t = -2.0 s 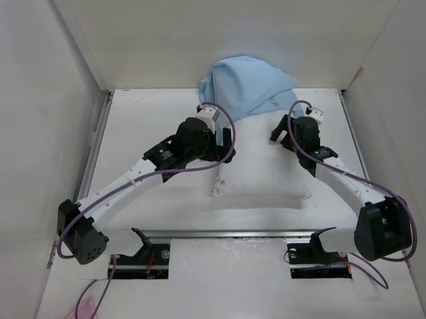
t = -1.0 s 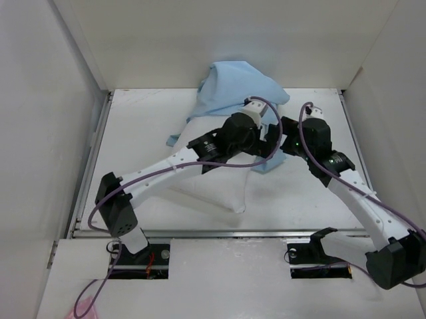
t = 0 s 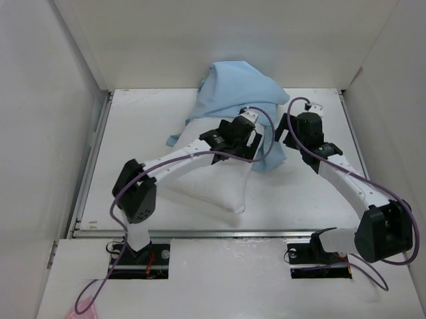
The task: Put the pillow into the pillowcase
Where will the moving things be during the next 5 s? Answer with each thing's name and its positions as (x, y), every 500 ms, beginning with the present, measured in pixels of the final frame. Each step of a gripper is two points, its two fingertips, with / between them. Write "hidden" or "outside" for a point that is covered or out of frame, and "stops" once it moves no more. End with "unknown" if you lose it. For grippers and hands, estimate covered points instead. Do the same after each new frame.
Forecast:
white pillow: (223, 145) (226, 140) (237, 134) (262, 133) (271, 140) (268, 143) (270, 144) (270, 150) (257, 161) (252, 175) (251, 176)
light blue and green pillowcase: (237, 106) (238, 105) (257, 109) (297, 129) (307, 147) (304, 151) (303, 151) (297, 154) (283, 168) (282, 185) (282, 185)
robot's left gripper: (227, 144)/(249, 154) (239, 145)/(240, 145) (234, 133)/(236, 134) (252, 124)/(254, 124) (238, 138)/(260, 142) (199, 126)/(222, 124) (218, 138)/(223, 137) (232, 140)/(234, 140) (225, 135)/(226, 135) (199, 153)/(221, 154) (156, 158)/(178, 145)
robot's right gripper: (275, 132)/(296, 139) (262, 140)/(281, 143) (260, 140)/(260, 140) (242, 177)/(242, 177) (251, 178)/(265, 170) (262, 142)/(274, 141) (259, 140)/(259, 140) (226, 130)/(226, 130) (211, 130)/(211, 130) (217, 147)/(224, 141) (214, 131)/(230, 120)

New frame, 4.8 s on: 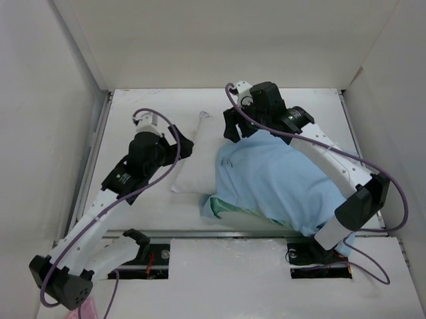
white pillow: (250, 175) (253, 178) (257, 179) (262, 155) (263, 151) (263, 153) (264, 154) (270, 162) (257, 159) (248, 159) (246, 159)
light blue and green pillowcase: (280, 185) (288, 185) (289, 187) (294, 186) (295, 186) (295, 187) (295, 187) (293, 187) (284, 185) (279, 185) (276, 185)
robot's left gripper: (170, 150)/(193, 143) (151, 174)/(171, 159) (144, 174)/(163, 157) (192, 166)/(209, 157) (192, 167)/(205, 156) (198, 164)/(209, 152) (228, 167)/(228, 166) (206, 122)/(207, 121) (186, 129)/(187, 129) (180, 127)/(181, 127) (179, 129)/(180, 128)
robot's right gripper: (223, 135)/(237, 126) (189, 153)/(208, 139) (211, 140)/(211, 140) (250, 98)/(250, 98) (240, 103)/(240, 103) (238, 106)/(238, 106) (239, 107)/(239, 107) (254, 130)/(254, 130) (235, 133)/(249, 129) (251, 112)/(274, 109) (242, 126)/(254, 125)

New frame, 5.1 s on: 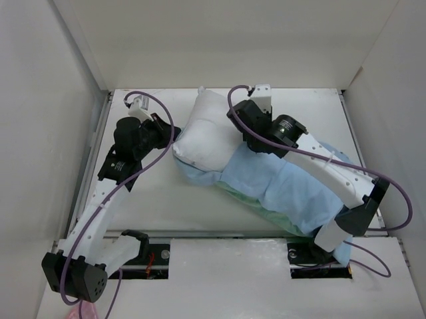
white pillow: (246, 159) (244, 123) (236, 83) (250, 67) (259, 53) (242, 82) (225, 159) (232, 156) (256, 147) (261, 143) (265, 141)
light blue and green pillowcase: (276, 185) (268, 165) (215, 99) (243, 95) (258, 77) (247, 92) (239, 146) (244, 146) (267, 141) (272, 136) (275, 133)
robot's left gripper: (178, 128)/(179, 128) (177, 77)/(178, 76) (135, 11)/(136, 11) (146, 15)/(147, 16) outside (163, 77)/(164, 77) (157, 166)/(176, 155) (176, 169)/(177, 169) (211, 165)/(229, 165) (153, 179)/(172, 163) (150, 185)/(169, 168)
robot's right gripper: (253, 128)/(263, 128) (269, 94)/(269, 94) (294, 68)/(294, 68) outside outside (275, 40)/(276, 40) (230, 149)/(247, 132) (230, 145)/(251, 138) (245, 136)/(268, 130) (203, 181)/(215, 158) (214, 163)/(216, 159)

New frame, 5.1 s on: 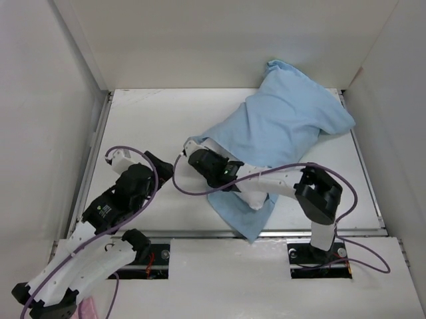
white pillow: (266, 141) (282, 121) (281, 120) (285, 117) (289, 115) (288, 119) (282, 126) (275, 131) (277, 136) (279, 136) (281, 135)
light blue and green pillowcase: (276, 133) (286, 130) (285, 130) (288, 127) (290, 124) (286, 127) (281, 132) (281, 130) (282, 133) stops
robot's left gripper: (153, 181)/(172, 165) (201, 162)/(213, 159) (230, 151)/(234, 150) (234, 147)/(249, 141) (233, 144)/(252, 134) (231, 147)/(232, 146) (205, 139)/(206, 139) (199, 144)/(200, 143) (196, 164)/(199, 163) (202, 158)/(220, 156) (216, 158)/(218, 158)
robot's right gripper: (218, 154)/(218, 154) (246, 107)/(247, 107) (240, 107)/(241, 106) (242, 101)/(243, 101) (253, 98)/(254, 98) (259, 103)/(260, 103) (249, 118)/(251, 118) (235, 132)/(236, 132) (231, 142)/(232, 142) (230, 143)/(231, 143) (235, 141)/(236, 141)

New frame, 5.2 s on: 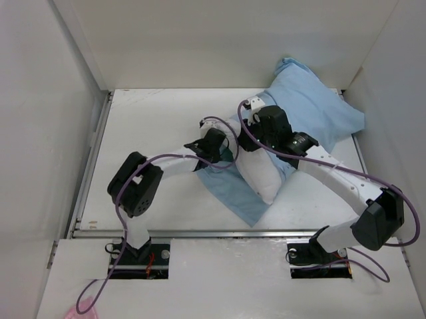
white pillow: (282, 134) (262, 132) (255, 130) (264, 133) (266, 134) (265, 134) (268, 130) (268, 130) (255, 130) (249, 130) (250, 126)
light blue and green pillowcase: (286, 133) (270, 128) (264, 126) (273, 128) (276, 129) (276, 128) (276, 128) (276, 128) (264, 127) (257, 126) (257, 124)
robot's left gripper: (213, 155)/(214, 155) (185, 135)/(186, 134) (159, 117)/(159, 116) (168, 142)/(178, 138) (169, 154)/(179, 149) (169, 155)/(184, 148) (180, 154)/(200, 147) (195, 145)/(196, 145) (180, 130)/(181, 130) (174, 141)/(175, 141) (181, 146)/(181, 145)
robot's right gripper: (236, 141)/(237, 141) (215, 146)/(216, 146) (207, 144)/(209, 144) (212, 152)/(219, 146) (202, 156)/(211, 138) (205, 142)/(205, 142) (212, 130)/(212, 130) (214, 130)/(214, 130) (206, 138)/(206, 138) (195, 134)/(195, 134) (196, 119)/(197, 119)

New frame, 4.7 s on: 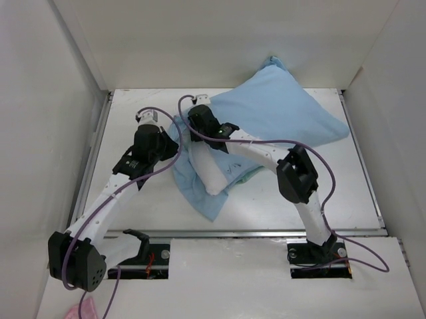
white pillow: (248, 130) (250, 126) (250, 126) (253, 123) (262, 115) (264, 113) (266, 111) stops
light blue and green pillowcase: (256, 126) (256, 125) (254, 126) (258, 123) (271, 116) (274, 115) stops
robot's left gripper: (176, 145)/(177, 144) (176, 146)/(187, 142) (163, 151)/(183, 140) (206, 161)/(207, 160) (190, 126)/(208, 120) (155, 152)/(173, 139) (150, 160)/(169, 146) (178, 142)/(194, 134) (192, 134)/(204, 125) (198, 128)/(208, 120) (211, 114)/(211, 113)
robot's right gripper: (195, 131)/(195, 131) (182, 113)/(196, 114) (211, 108)/(233, 98) (234, 125)/(256, 121) (217, 158)/(235, 144) (198, 136)/(207, 114) (209, 129)/(209, 129) (215, 104)/(215, 104) (213, 110)/(213, 110) (211, 111)/(211, 111) (214, 109)/(214, 109)

